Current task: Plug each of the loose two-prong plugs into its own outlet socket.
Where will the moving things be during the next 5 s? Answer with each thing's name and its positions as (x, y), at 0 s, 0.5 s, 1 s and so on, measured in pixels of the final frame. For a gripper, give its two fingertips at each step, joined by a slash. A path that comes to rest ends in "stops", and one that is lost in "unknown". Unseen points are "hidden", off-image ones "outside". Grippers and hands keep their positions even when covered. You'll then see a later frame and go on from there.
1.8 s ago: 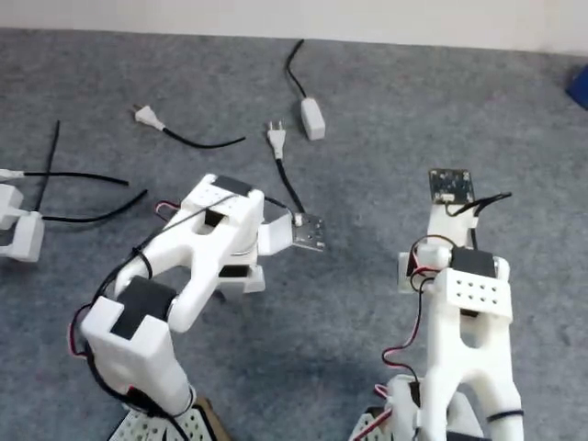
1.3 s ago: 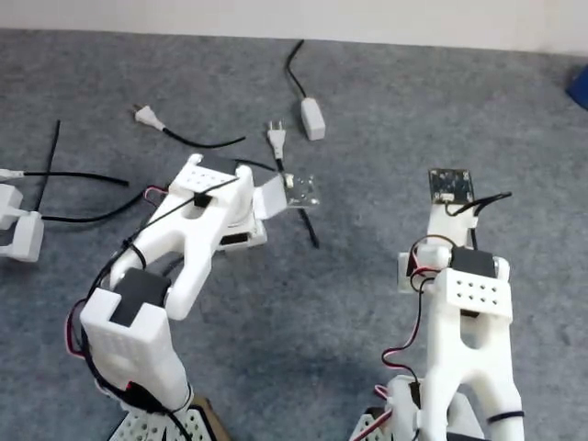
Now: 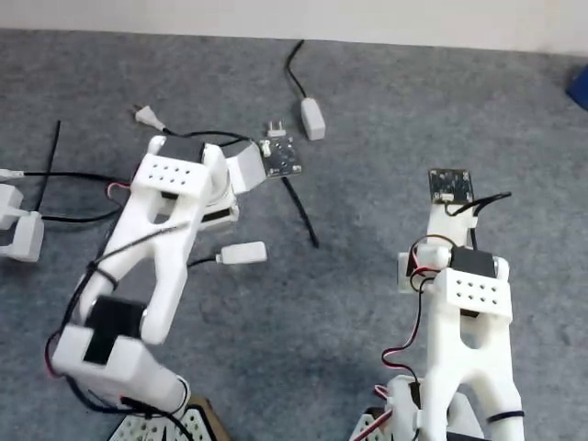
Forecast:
white outlet socket with black cord: (224, 258) (226, 268) (228, 273) stops
left gripper: (206, 241)/(200, 223) (210, 258)/(205, 241) (216, 269)/(211, 252) (208, 256)/(200, 240) (188, 237)/(178, 226) (184, 248)/(172, 240) (180, 259)/(167, 254) (176, 266)/(163, 263) (174, 267)/(160, 264) (171, 267)/(158, 266) (172, 250)/(159, 248)
right gripper: (415, 276)/(430, 277) (412, 276)/(427, 277) (411, 276)/(425, 277) (411, 276)/(425, 277) (391, 264)/(407, 263) (341, 233)/(360, 228) (292, 203)/(313, 194) (266, 185)/(286, 175) (275, 187)/(290, 180) (284, 188)/(294, 185) (295, 227)/(305, 221)

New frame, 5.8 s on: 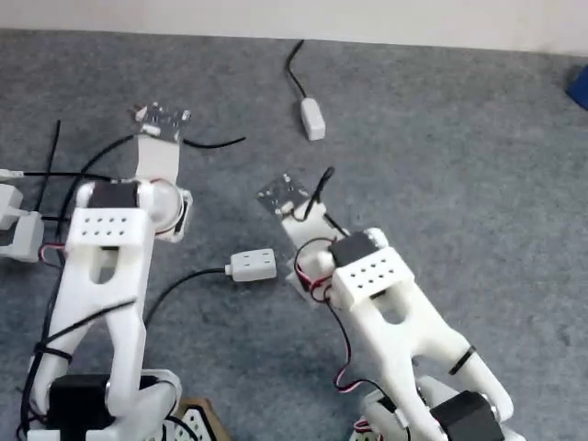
white two-prong plug with black cord: hidden hidden hidden (345, 329) (331, 311) (314, 289) (298, 266) (294, 276) (296, 278) hidden hidden
left gripper: (175, 223)/(162, 220) (163, 240)/(150, 238) (158, 246)/(144, 244) (156, 245)/(141, 244) (171, 233)/(149, 230) (190, 220)/(159, 213) (210, 206)/(169, 197) (243, 228)/(204, 207) (239, 253)/(201, 232) (229, 249)/(190, 232) (191, 231)/(151, 223)
right gripper: (312, 288)/(322, 280) (320, 301)/(329, 294) (322, 310)/(332, 302) (322, 314)/(332, 307) (309, 298)/(318, 290) (292, 276)/(300, 268) (276, 255)/(283, 246) (268, 262)/(276, 254) (270, 266)/(277, 258) (258, 280)/(266, 272) (252, 265)/(271, 248)

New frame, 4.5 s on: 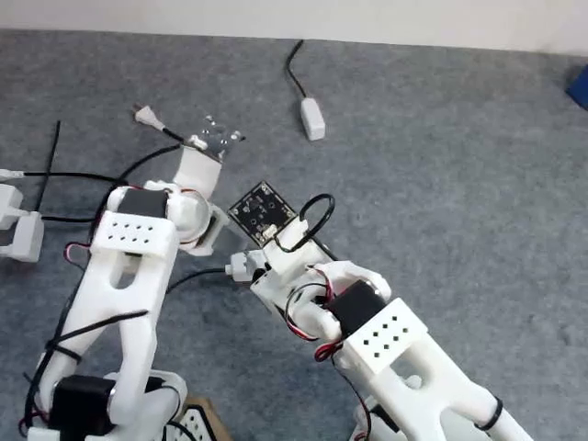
left gripper: (229, 249)/(190, 232) (191, 231)/(151, 223) (180, 238)/(140, 234) (170, 233)/(130, 232) (170, 233)/(130, 232) (167, 236)/(126, 233) stops
right gripper: (258, 280)/(266, 272) (252, 265)/(271, 248) (253, 270)/(274, 252) (263, 322)/(283, 302) (257, 329)/(276, 306) (261, 335)/(278, 313) (264, 339)/(279, 317) (257, 340)/(272, 318) (242, 334)/(257, 313) (239, 332)/(251, 315) (246, 336)/(254, 324)

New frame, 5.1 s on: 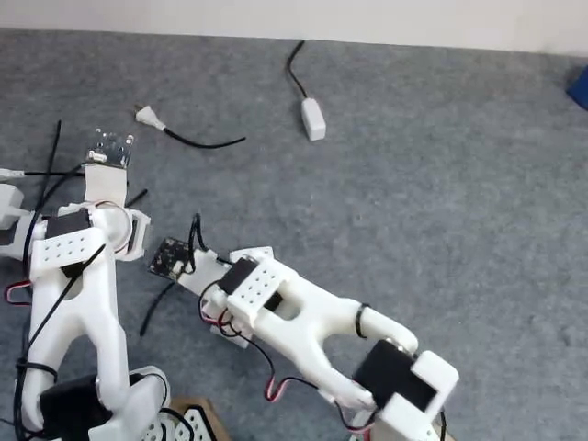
white two-prong plug with black cord: hidden (317, 311) (301, 324) (291, 336) (292, 336) (292, 325) (289, 303) (288, 289) (297, 280) (315, 311) hidden
left gripper: (166, 240)/(124, 235) (168, 240)/(124, 235) (205, 258)/(159, 249) (230, 277)/(182, 263) (236, 286)/(188, 271) (238, 286)/(190, 273) (234, 283)/(186, 271) (224, 273)/(174, 265) (220, 266)/(170, 261) (216, 266)/(166, 261) (199, 263)/(151, 262)
right gripper: (247, 336)/(254, 326) (288, 287)/(297, 278) (268, 300)/(276, 291) (254, 313)/(262, 303) (253, 314)/(261, 304) (251, 302)/(260, 292) (251, 287)/(260, 276) (270, 295)/(283, 279) (312, 296)/(327, 275) (321, 319)/(330, 293) (283, 320)/(292, 293)

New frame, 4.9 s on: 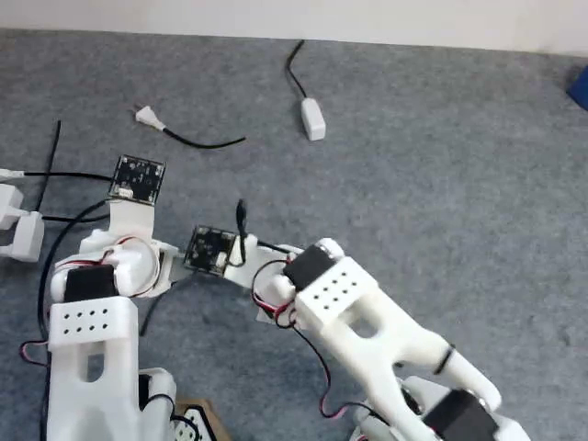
white two-prong plug with black cord: hidden (328, 323) (325, 320) (321, 317) (317, 314) (313, 315) (310, 321) (307, 327) (309, 324) (306, 305) (289, 281)
left gripper: (199, 264)/(152, 262) (195, 263)/(148, 261) (192, 259)/(144, 258) (191, 249)/(144, 249) (190, 240)/(143, 240) (201, 238)/(154, 237) (229, 248)/(182, 241) (257, 257)/(209, 245) (267, 257)/(219, 246) (263, 246)/(216, 240) (240, 237)/(193, 235)
right gripper: (279, 318)/(289, 290) (290, 319)/(294, 298) (288, 307)/(293, 295) (288, 297)/(293, 286) (287, 287)/(294, 277) (285, 282)/(293, 272) (281, 283)/(289, 274) (276, 284)/(285, 275) (276, 281)/(284, 272) (274, 269)/(283, 260) (269, 257)/(278, 248)

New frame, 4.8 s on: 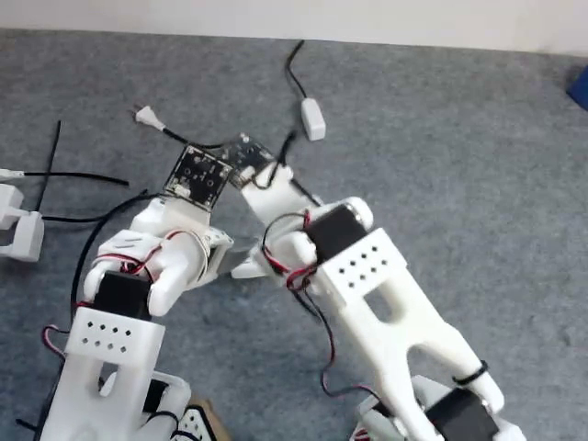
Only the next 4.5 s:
white two-prong plug with black cord: (289, 285) (289, 276) (281, 266) (270, 284) (279, 316) (280, 309) (278, 304) (277, 300) (274, 288) (271, 265)
left gripper: (257, 243)/(210, 238) (215, 229)/(168, 231) (198, 215)/(150, 223) (209, 207)/(161, 216) (232, 221)/(184, 223) (252, 238)/(202, 237) (251, 239)/(202, 238) (251, 241)/(202, 239) (238, 238)/(190, 237) (207, 230)/(158, 232)
right gripper: (267, 257)/(277, 248) (272, 257)/(281, 248) (266, 251)/(275, 243) (253, 262)/(262, 253) (254, 282)/(263, 273) (256, 276)/(266, 266) (256, 274)/(265, 264) (255, 271)/(264, 262) (256, 265)/(265, 256) (258, 253)/(268, 245)

